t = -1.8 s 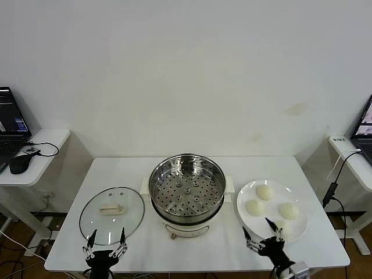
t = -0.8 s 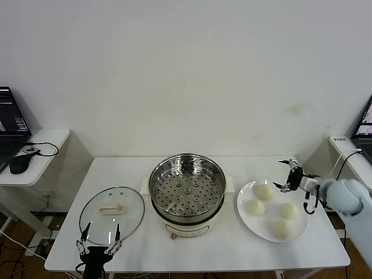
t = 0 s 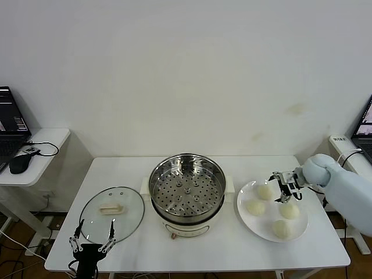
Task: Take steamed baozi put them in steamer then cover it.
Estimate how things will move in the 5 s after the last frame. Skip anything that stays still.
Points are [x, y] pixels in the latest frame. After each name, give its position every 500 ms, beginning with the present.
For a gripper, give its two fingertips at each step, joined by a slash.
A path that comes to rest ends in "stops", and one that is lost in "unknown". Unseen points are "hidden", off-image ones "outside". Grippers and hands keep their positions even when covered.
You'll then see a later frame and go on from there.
white baozi: [265, 192] [265, 191] [265, 190] [266, 182] [250, 156] [226, 148] [205, 159] [184, 169] stops
robot's left gripper: [83, 220]/[112, 221] [82, 220]/[110, 221] [81, 220]/[110, 221] [81, 218]/[109, 220] [79, 217]/[108, 219] [75, 217]/[104, 218] [74, 214]/[103, 215] [74, 214]/[103, 215] [73, 213]/[102, 214] [68, 210]/[98, 211] [71, 213]/[99, 213]
robot's right gripper: [269, 183]/[274, 202] [264, 183]/[268, 201] [263, 184]/[267, 199] [265, 177]/[269, 191] [245, 142]/[250, 157] [197, 138]/[206, 152] [179, 158]/[193, 167] [178, 169]/[192, 175] [177, 165]/[196, 173] [197, 146]/[213, 161] [248, 163]/[259, 185]

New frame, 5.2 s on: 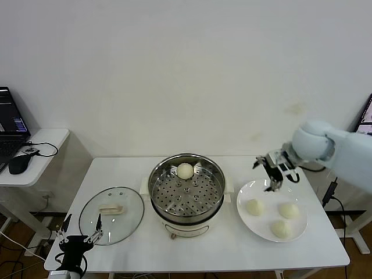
white baozi: [255, 208] [255, 208] [255, 208] [255, 208] [254, 204] [256, 176] [222, 153] [186, 169] [167, 181] [165, 186] [165, 186]
robot's left gripper: [71, 214]/[99, 214] [69, 217]/[98, 217] [66, 217]/[95, 217] [65, 217]/[94, 216] [65, 217]/[94, 216] [65, 214]/[95, 214] [67, 213]/[96, 213] [62, 212]/[92, 211] [61, 211]/[91, 210] [61, 211]/[90, 210] [64, 210]/[94, 210]
robot's right gripper: [257, 174]/[266, 196] [265, 193]/[273, 214] [260, 199]/[266, 219] [255, 200]/[259, 217] [255, 198]/[258, 211] [255, 166]/[258, 180] [216, 148]/[218, 164] [179, 164]/[180, 179] [168, 178]/[168, 193] [169, 173]/[171, 194] [211, 162]/[217, 184]

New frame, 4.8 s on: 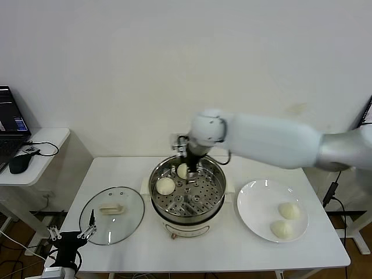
white baozi: [282, 229] [282, 229] [282, 229] [282, 229] [282, 229] [282, 228] [273, 199] [247, 165] [204, 164] [185, 185] [182, 200]
robot's left gripper: [62, 211]/[92, 210] [66, 211]/[95, 211] [66, 215]/[96, 215] [66, 217]/[95, 217] [64, 217]/[93, 217] [64, 217]/[93, 216] [66, 215]/[95, 215] [64, 213]/[94, 212] [61, 212]/[91, 211] stops
robot's right gripper: [188, 163]/[192, 184] [243, 173]/[252, 196] [275, 204]/[285, 227] [282, 217]/[292, 240] [280, 219]/[288, 239] [280, 222]/[286, 236] [276, 200]/[281, 214] [245, 151]/[249, 165] [196, 158]/[203, 172] [180, 182]/[191, 193] [176, 199]/[190, 206]

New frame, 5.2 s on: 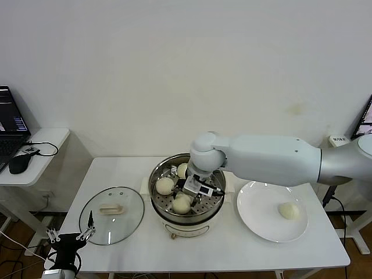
white baozi: [289, 211] [289, 211] [289, 211] [289, 211] [289, 211] [289, 211] [289, 211] [288, 205] [275, 187] [246, 185] [217, 183]
robot's left gripper: [60, 213]/[90, 211] [59, 210]/[89, 209] [59, 208]/[89, 206] [59, 209]/[89, 208] [60, 211]/[90, 210] [61, 212]/[91, 211] [63, 211]/[92, 210] [62, 211]/[92, 210] [63, 207]/[93, 207] [63, 205]/[93, 205] [60, 206]/[91, 205]
robot's right gripper: [175, 201]/[191, 209] [181, 180]/[201, 193] [223, 157]/[234, 178] [264, 172]/[271, 193] [283, 191]/[288, 212] [290, 200]/[294, 221] [291, 205]/[294, 221] [292, 204]/[294, 216] [276, 174]/[278, 186] [229, 153]/[231, 166] [205, 170]/[206, 182]

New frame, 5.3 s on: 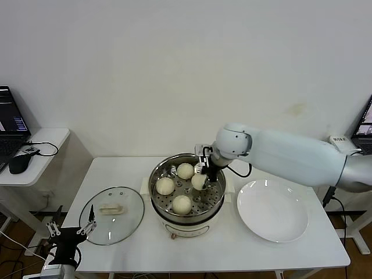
glass lid with cream handle: [112, 216] [112, 216] [112, 216] [112, 216] [112, 216] [112, 216] [112, 216] [111, 216] [110, 216] [109, 216] [101, 210]
robot's left gripper: [61, 206]/[91, 205] [61, 205]/[92, 204] [61, 205]/[91, 204] [65, 206]/[94, 205] [61, 201]/[89, 205] [81, 205]/[94, 218] [96, 201]/[103, 215] [102, 193]/[107, 207] [105, 188]/[110, 201] [108, 192]/[110, 198] [102, 192]/[103, 193]
robot's right gripper: [203, 177]/[204, 190] [204, 177]/[205, 194] [202, 160]/[199, 182] [213, 139]/[198, 159] [264, 167]/[242, 176] [297, 195]/[272, 198] [308, 208]/[282, 209] [308, 214]/[282, 214] [306, 217]/[280, 218] [304, 218]/[278, 219] [300, 217]/[275, 219]

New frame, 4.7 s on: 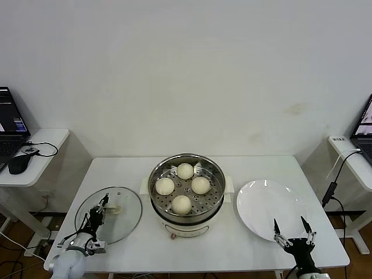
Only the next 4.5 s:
glass lid with cream handle: [108, 216] [96, 207] [87, 190] [113, 180] [146, 181] [175, 183] [185, 185] stops
robot's left gripper: [107, 194]/[109, 197] [95, 187]/[96, 188] [81, 169]/[82, 170] [105, 155]/[105, 156] [139, 150]/[139, 152] [171, 156]/[171, 158] [185, 159]/[185, 160] [186, 161]/[186, 162] [187, 159]/[188, 165] [179, 162]/[182, 178]
robot's right gripper: [303, 218]/[277, 219] [298, 216]/[273, 219] [293, 217]/[268, 220] [286, 218]/[262, 222] [279, 217]/[256, 222] [276, 218]/[253, 223] [272, 219]/[250, 225] [271, 220]/[249, 226] [269, 221]/[247, 227] [269, 222]/[247, 229]

